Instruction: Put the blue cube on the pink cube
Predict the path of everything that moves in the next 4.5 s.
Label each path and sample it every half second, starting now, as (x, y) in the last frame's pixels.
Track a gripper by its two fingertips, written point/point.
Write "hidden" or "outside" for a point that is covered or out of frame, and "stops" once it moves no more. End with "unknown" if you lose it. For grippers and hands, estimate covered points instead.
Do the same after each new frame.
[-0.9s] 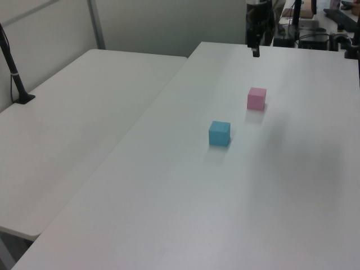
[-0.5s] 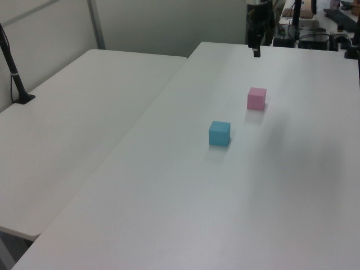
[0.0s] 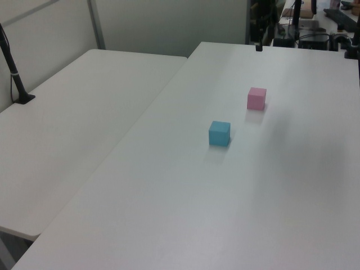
blue cube: (219, 133) (219, 133) (219, 133) (219, 133) (224, 109) (250, 78) (259, 82) stops
gripper: (271, 39)/(260, 51) (257, 59)/(249, 69) (230, 105)/(223, 119) (224, 125)/(218, 140) (222, 110)/(218, 119) (255, 67)/(251, 73) (262, 78)/(259, 85) (259, 79)/(256, 85) (260, 73)/(252, 83) (280, 44)/(270, 55)

